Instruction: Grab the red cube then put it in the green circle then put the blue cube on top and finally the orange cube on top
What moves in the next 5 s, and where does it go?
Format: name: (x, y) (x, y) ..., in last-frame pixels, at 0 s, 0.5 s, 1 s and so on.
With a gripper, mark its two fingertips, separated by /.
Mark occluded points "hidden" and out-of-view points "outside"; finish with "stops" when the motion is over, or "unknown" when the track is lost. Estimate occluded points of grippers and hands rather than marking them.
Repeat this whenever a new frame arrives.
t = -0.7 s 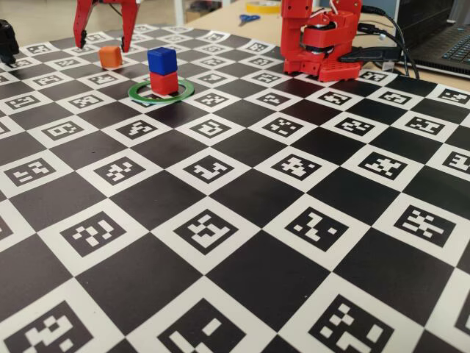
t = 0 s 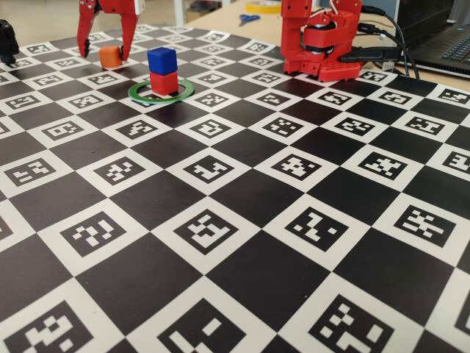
orange cube: (110, 57) (112, 57) (114, 56) (112, 24) hidden hidden hidden (161, 14) (160, 21) (160, 27) (161, 34)
red robot gripper: (84, 57)/(125, 60) (93, 58)/(126, 60) (101, 59)/(127, 59) (98, 28)/(126, 30) outside outside outside (145, 23)/(171, 12) (144, 29)/(171, 18) (143, 35)/(171, 25) (145, 41)/(173, 32)

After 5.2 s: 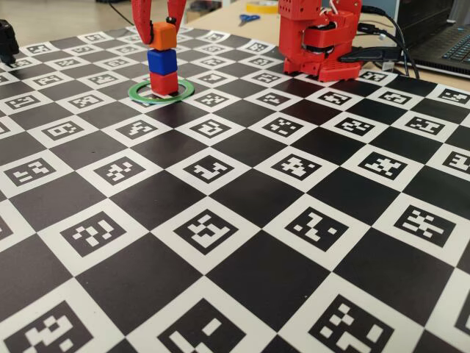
red robot gripper: (147, 44)/(174, 35) (146, 45)/(174, 35) (142, 46)/(174, 37) (127, 34)/(174, 31) (135, 10)/(175, 13) (170, 15)/(190, 16) (202, 36)/(213, 37) (231, 57)/(234, 58) (243, 76)/(246, 77) (249, 87)/(253, 88) (249, 87)/(253, 87)

